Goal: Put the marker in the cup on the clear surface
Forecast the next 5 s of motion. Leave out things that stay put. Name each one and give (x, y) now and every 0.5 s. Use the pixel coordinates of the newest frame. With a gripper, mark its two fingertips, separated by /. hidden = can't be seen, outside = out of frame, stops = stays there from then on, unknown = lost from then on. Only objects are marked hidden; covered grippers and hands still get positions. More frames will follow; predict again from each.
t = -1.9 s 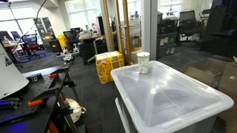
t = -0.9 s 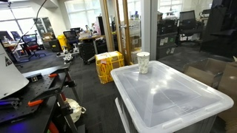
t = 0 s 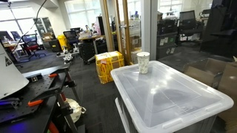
gripper: outside outside outside outside/(126, 5) (146, 7)/(130, 13) (147, 15)/(132, 19) (144, 21)/(130, 24) (144, 23)/(129, 25) (143, 25)/(129, 27) (142, 29)/(128, 31) (143, 32)/(129, 34)

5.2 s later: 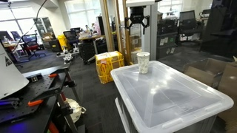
gripper: (143, 34)/(131, 35) (145, 38)/(133, 39) (144, 39)/(134, 40) (146, 40)/(135, 41) (146, 43)/(137, 44) (148, 45)/(139, 46) (148, 48)/(140, 49) (147, 50)/(140, 51) (146, 52)/(142, 53) (147, 53)/(142, 54) (147, 55)/(142, 55)

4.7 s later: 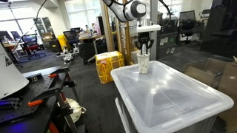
black and white marker: (143, 64) (143, 64) (143, 64) (143, 64) (144, 64) (144, 64) (144, 60) (144, 57) (144, 53) (145, 46) (146, 41)
gripper: (147, 54)/(142, 54) (147, 55)/(142, 56) (147, 56)/(142, 57) (147, 58)/(142, 58) (147, 59)/(142, 59) (146, 59)/(143, 59) (146, 57)/(144, 57) (146, 54)/(144, 54) (146, 49)/(144, 49) (146, 43)/(144, 43) (147, 36)/(145, 36)

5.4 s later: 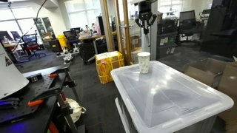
black and white marker: (147, 38) (147, 40) (147, 42) (147, 47) (153, 51) (158, 54) (159, 58) (160, 63) (159, 72) (156, 87) (155, 85)
gripper: (148, 33)/(145, 34) (150, 34)/(147, 35) (146, 38)/(144, 39) (147, 44)/(144, 44) (151, 46)/(149, 47) (156, 48)/(154, 49) (154, 53)/(152, 53) (156, 58)/(154, 58) (157, 62)/(155, 62) (160, 59)/(153, 59) (162, 55)/(152, 56)

